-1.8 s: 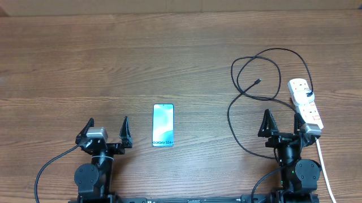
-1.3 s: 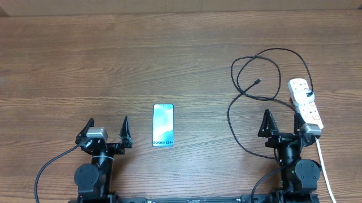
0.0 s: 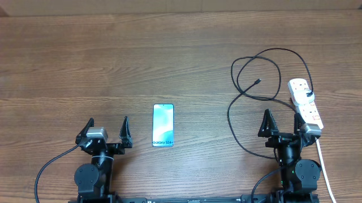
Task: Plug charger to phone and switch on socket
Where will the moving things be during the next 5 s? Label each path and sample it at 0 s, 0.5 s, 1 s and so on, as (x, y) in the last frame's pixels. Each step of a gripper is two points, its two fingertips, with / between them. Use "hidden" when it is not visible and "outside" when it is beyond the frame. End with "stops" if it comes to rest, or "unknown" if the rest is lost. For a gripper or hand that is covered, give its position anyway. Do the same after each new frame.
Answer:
robot's left gripper: (94, 120)/(124, 119) (94, 120)/(124, 119) (95, 119)/(125, 119) (103, 121)/(132, 124) (99, 117)/(130, 119) (111, 102)/(140, 102) (135, 102)/(165, 104) (145, 107)/(173, 108) (146, 114)/(174, 114) (146, 121)/(172, 122) (149, 125)/(175, 126)

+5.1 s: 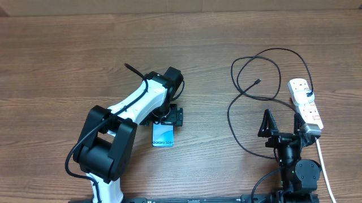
blue-screen smartphone: (163, 125) (163, 125) (163, 125) (163, 125) (163, 125) (164, 125) (166, 125) (166, 125) (168, 120) (174, 112) (183, 116)
robot's left gripper: (149, 125)/(175, 126) (150, 125)/(176, 125) (150, 125)/(176, 126) (152, 126)/(177, 126) (152, 126)/(177, 126) (154, 127)/(176, 126) (156, 126)/(174, 125) (157, 126)/(173, 125) (158, 121)/(174, 120) (165, 114)/(182, 111) (177, 119)/(193, 113)

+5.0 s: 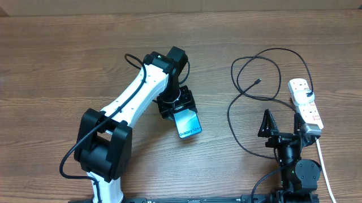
blue-screen smartphone: (183, 116) (182, 110) (183, 103) (186, 101) (186, 101) (178, 100) (168, 100) (165, 100) stops
robot's left gripper: (177, 119)/(193, 113) (178, 115)/(192, 105) (180, 109)/(191, 96) (183, 108)/(194, 95) (183, 108)/(194, 94) (176, 104)/(188, 93) (162, 103)/(176, 95) (160, 104)/(174, 96) stops
robot's right gripper: (268, 111)/(295, 114) (268, 111)/(295, 114) (268, 111)/(295, 114) (268, 111)/(295, 114) (268, 111)/(295, 114) (268, 111)/(295, 114) (268, 111)/(295, 114) (267, 110)/(295, 111) (241, 125)/(249, 122) (244, 126)/(256, 131) (245, 128)/(262, 140)

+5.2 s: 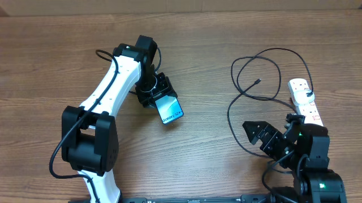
blue-screen smartphone: (164, 101) (171, 101) (180, 95) (184, 92) (190, 92) (193, 92) (193, 92) (194, 91) (192, 93) (190, 94) (182, 99)
robot's left gripper: (159, 106)/(173, 98) (166, 106)/(179, 97) (176, 100)/(188, 88) (180, 97)/(190, 84) (184, 97)/(195, 84) (187, 97)/(198, 84) (187, 97)/(198, 84) (188, 97)/(199, 85) (185, 98)/(202, 78) (166, 85)/(182, 65) (132, 78)/(154, 61)
robot's right gripper: (244, 125)/(262, 137) (239, 111)/(255, 119) (201, 107)/(218, 109) (187, 95)/(205, 95) (186, 94)/(199, 95) (189, 95)/(197, 96) (192, 95)/(196, 95) (195, 96)/(196, 97) (195, 97)/(195, 97) (194, 100)/(194, 100) (186, 102)/(186, 103)

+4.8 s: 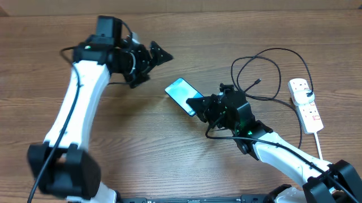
blue-screen smartphone: (184, 98) (178, 102) (176, 102) (177, 98) (177, 93) (174, 92) (173, 92) (173, 92) (165, 88) (156, 97) (160, 101)
robot's left gripper: (150, 77)/(169, 60) (110, 84)/(135, 67) (131, 96)/(150, 75) (152, 106)/(162, 85) (162, 99)/(168, 83) (167, 97)/(171, 86) (169, 93)/(170, 90) (170, 90)/(170, 90) (162, 84)/(162, 83) (151, 97)/(151, 97) (159, 99)/(159, 99)
robot's right gripper: (189, 102)/(189, 102) (181, 105)/(181, 105) (182, 104)/(182, 104) (181, 99)/(181, 99) (180, 97)/(180, 97) (177, 96)/(177, 96) (174, 97)/(174, 97) (175, 95)/(175, 97) (176, 90)/(174, 109) (189, 101)/(199, 121) (191, 101)/(206, 116)

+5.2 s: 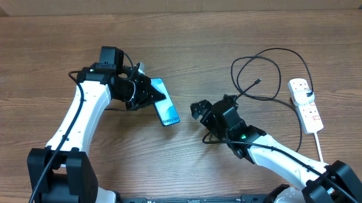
blue-screen smartphone: (163, 102) (169, 103) (171, 101) (172, 99) (173, 98) (174, 96) (171, 90) (138, 87) (143, 89) stops
black charger cable: (266, 95) (266, 95) (266, 95) (266, 95) (265, 95) (265, 95) (264, 98) (261, 104) stops
robot's left gripper: (162, 99)/(162, 99) (169, 100)/(169, 99) (169, 97)/(169, 97) (172, 97)/(172, 97) (172, 94)/(172, 94) (173, 92)/(173, 92) (170, 86)/(170, 86) (137, 85)/(137, 85) (141, 86)/(141, 86) stops
robot's right gripper: (195, 108)/(212, 122) (218, 91)/(239, 107) (253, 80)/(268, 92) (252, 77)/(264, 86) (252, 80)/(257, 83) (249, 82)/(249, 82) (238, 84)/(238, 84) (210, 115)/(216, 114) (206, 111)/(231, 109) (211, 115)/(232, 115) (217, 114)/(217, 114)

